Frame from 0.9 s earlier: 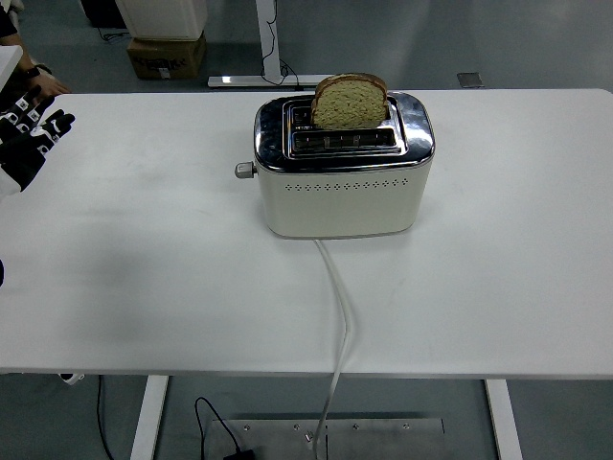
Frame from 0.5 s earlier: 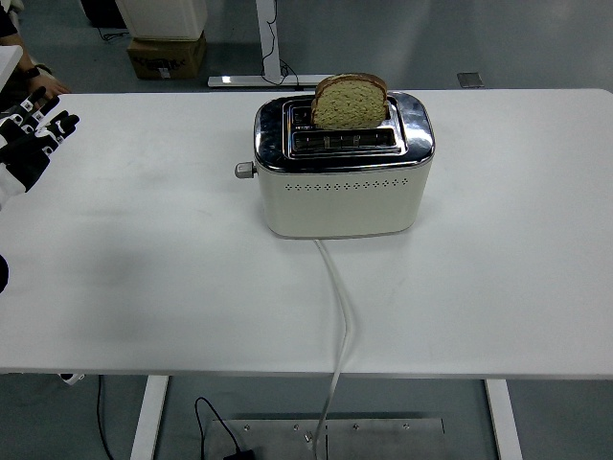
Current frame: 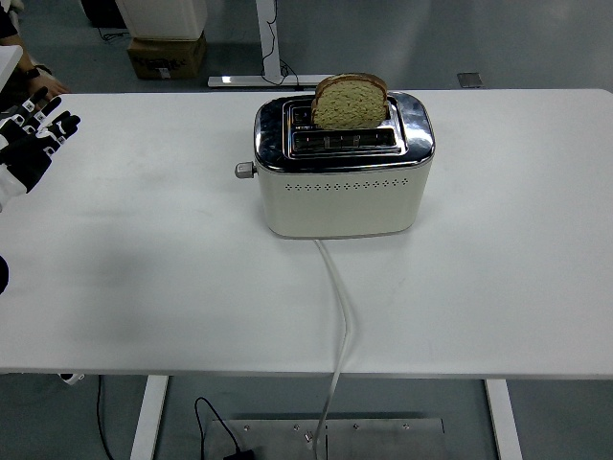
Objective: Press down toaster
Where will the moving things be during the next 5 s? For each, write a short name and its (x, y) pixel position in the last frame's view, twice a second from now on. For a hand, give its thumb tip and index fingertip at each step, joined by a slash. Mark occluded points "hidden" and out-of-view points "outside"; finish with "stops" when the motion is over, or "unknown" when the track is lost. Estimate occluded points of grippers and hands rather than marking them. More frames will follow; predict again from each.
black and white robot hand: (79, 119)/(46, 89) (78, 120)/(45, 90) (83, 121)/(51, 88) (84, 122)/(51, 88) (104, 126)/(76, 85) (143, 170)/(137, 100) (151, 214)/(174, 133) (185, 225)/(221, 145) (197, 230)/(235, 151) (204, 238)/(242, 160) (206, 249)/(244, 172)

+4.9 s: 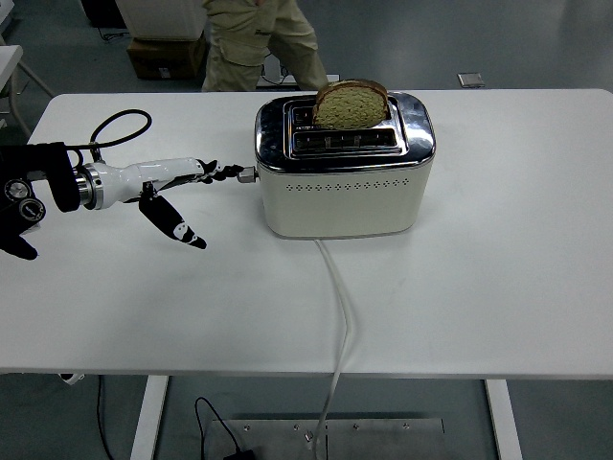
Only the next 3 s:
black and white robot hand: (205, 246)/(243, 170) (209, 255)/(246, 178) (208, 261)/(242, 186) (208, 273)/(236, 200) (174, 227)/(188, 153) (151, 150)/(145, 76) (100, 83)/(73, 26)

